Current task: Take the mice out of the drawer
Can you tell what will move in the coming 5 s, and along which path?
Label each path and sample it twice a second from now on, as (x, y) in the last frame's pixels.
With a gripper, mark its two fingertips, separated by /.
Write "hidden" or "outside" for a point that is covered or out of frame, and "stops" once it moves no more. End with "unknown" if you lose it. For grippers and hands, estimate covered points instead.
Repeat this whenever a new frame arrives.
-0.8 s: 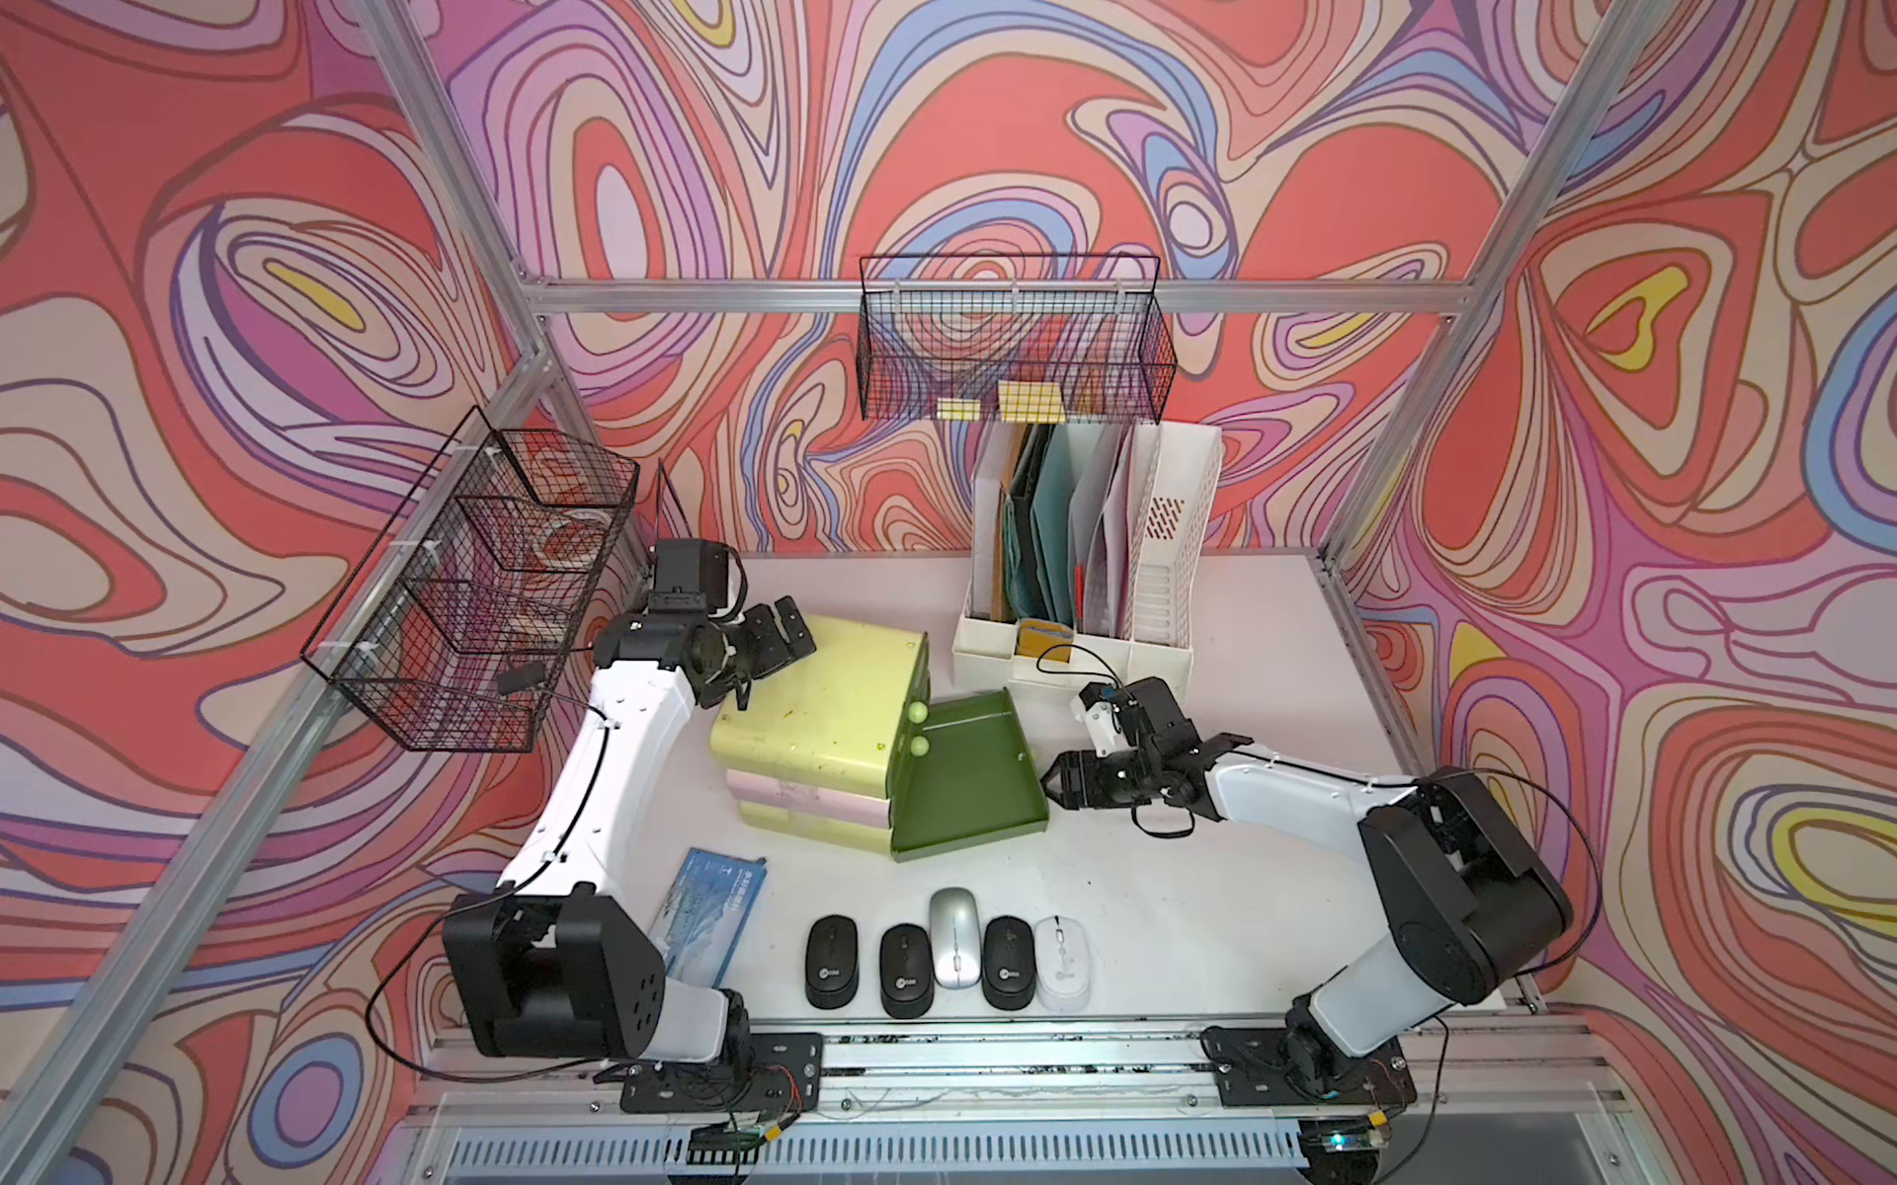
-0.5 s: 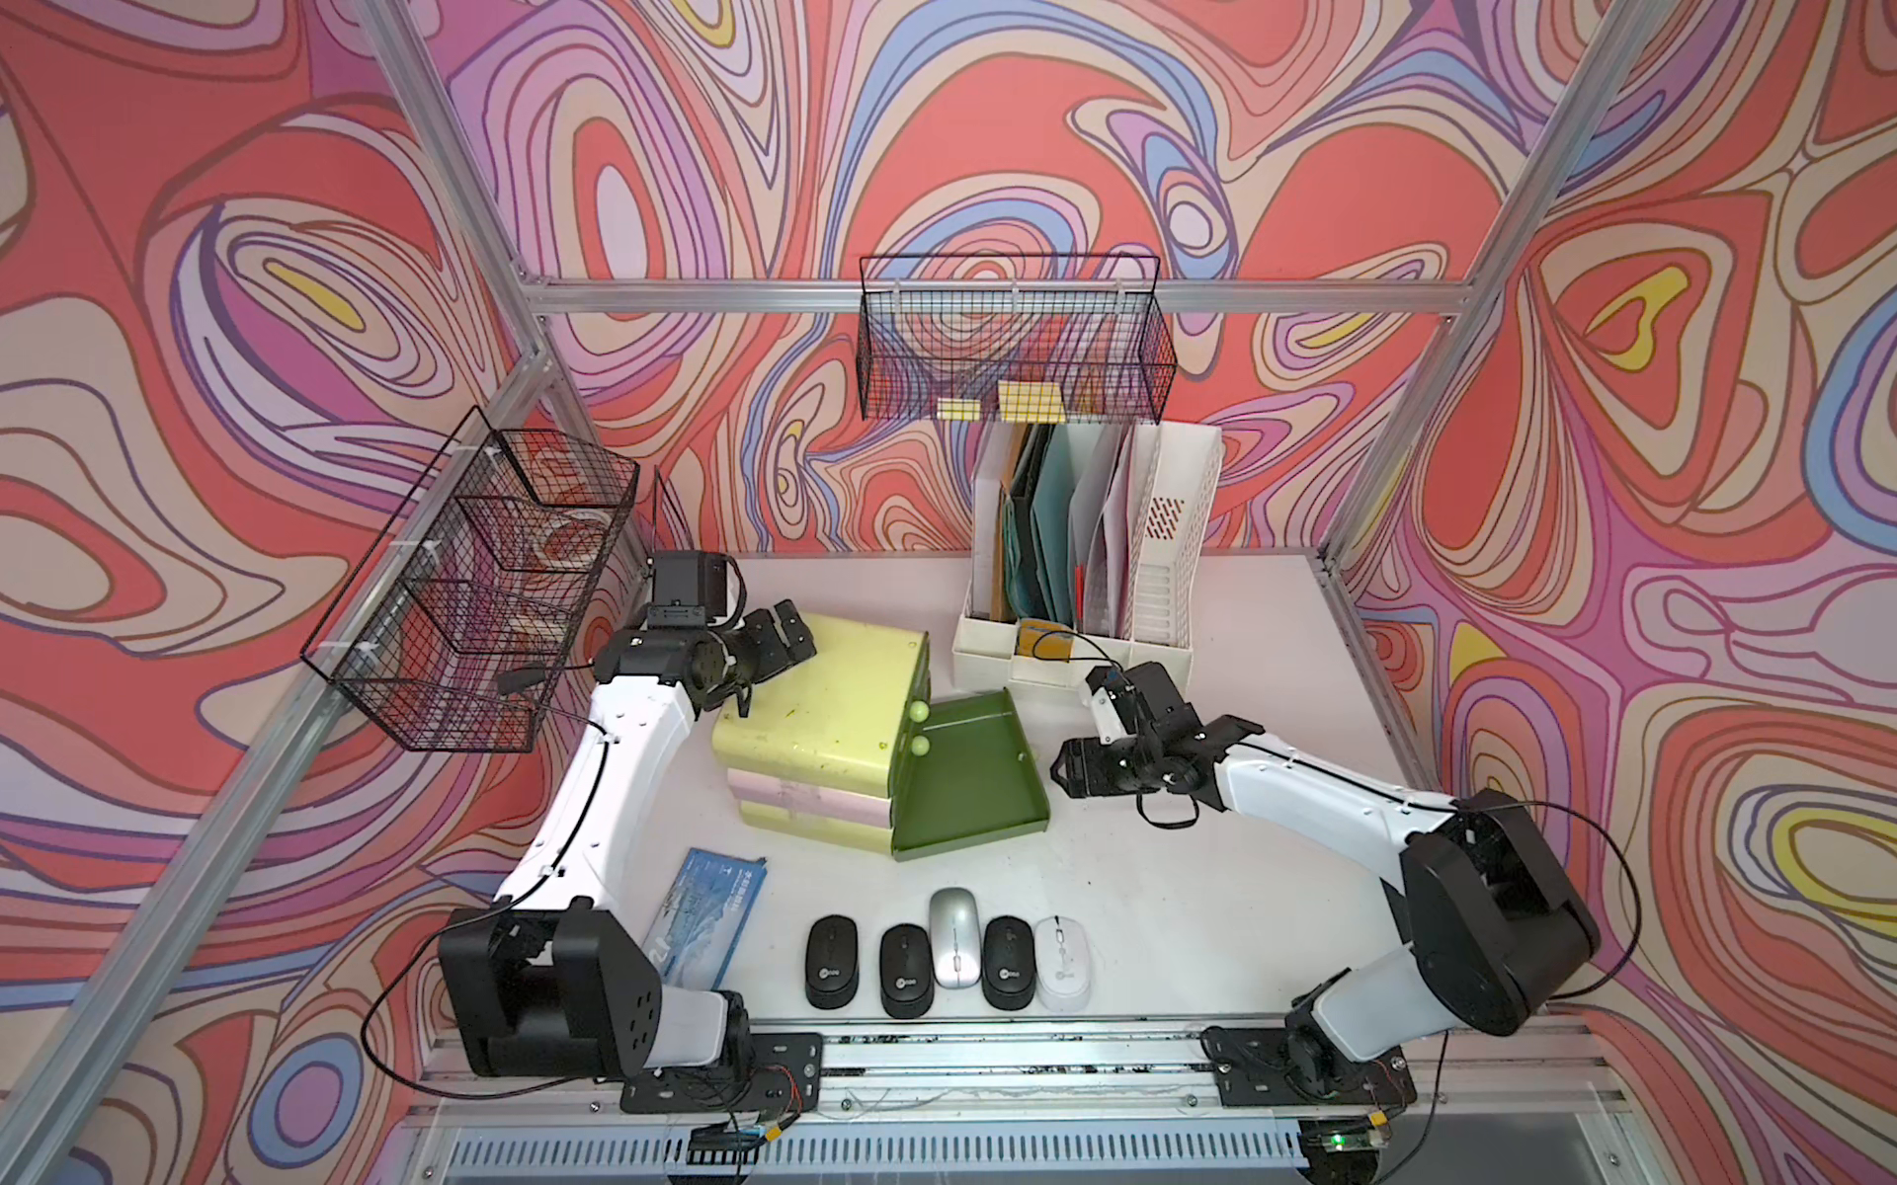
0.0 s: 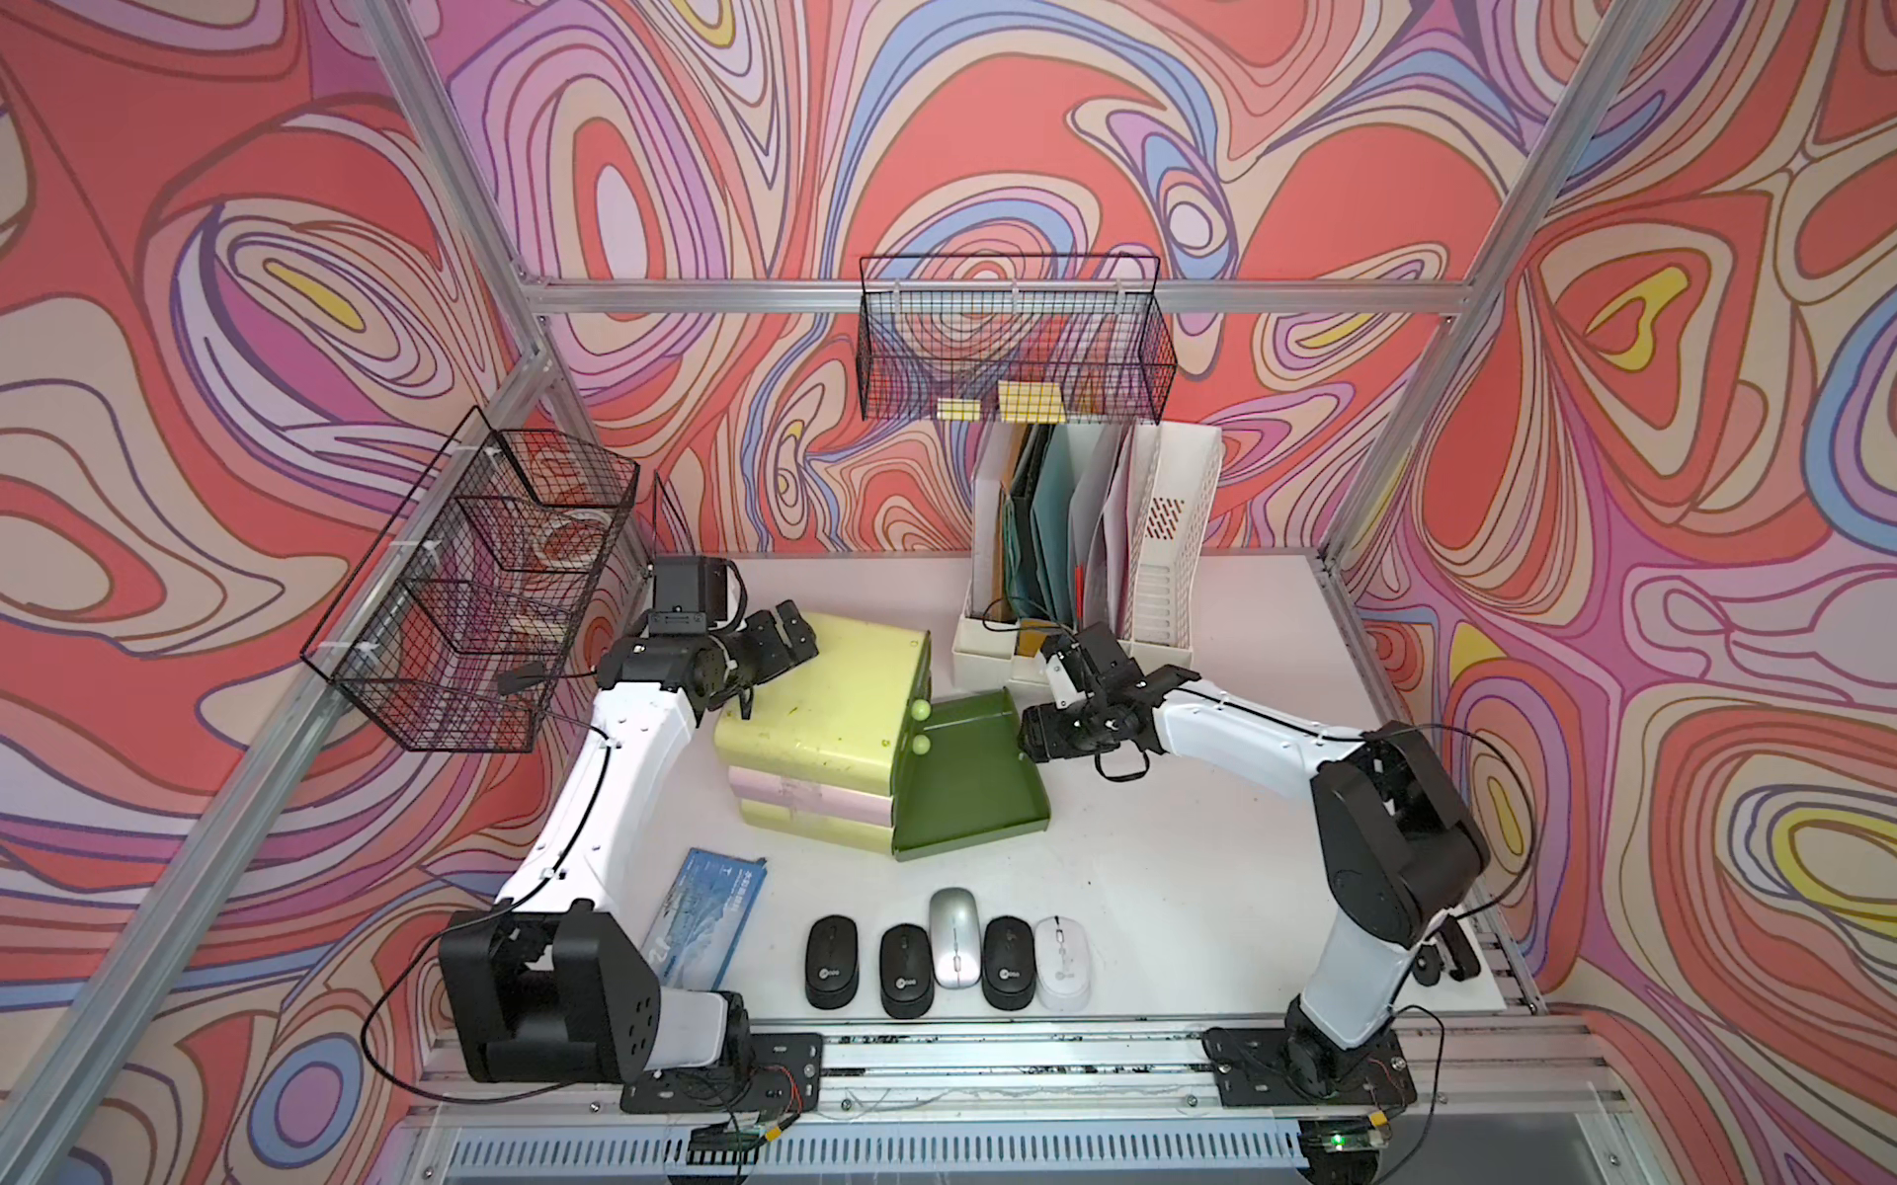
yellow drawer cabinet: (821, 732) (821, 732) (842, 747) (852, 745) (863, 744) (863, 744) (882, 731) (937, 710) stops
robot's left gripper: (747, 674)/(812, 638) (747, 681)/(812, 645) (755, 720)/(818, 679) (766, 734)/(825, 690) (774, 726)/(833, 683) (775, 726)/(833, 684) (789, 714)/(844, 674) (877, 651)/(930, 628) (847, 706)/(917, 687) (674, 796)/(753, 758) (693, 774)/(765, 751)
robot's right gripper: (1020, 743)/(1061, 737) (1028, 736)/(1031, 735) (1036, 732)/(1040, 731) (1034, 732)/(1039, 731) (1030, 709)/(1075, 709) (1076, 738)/(1124, 739) (961, 774)/(1003, 769) (1015, 773)/(1062, 770) (1075, 740)/(1132, 742) (1161, 712)/(1236, 726) (1164, 719)/(1238, 734)

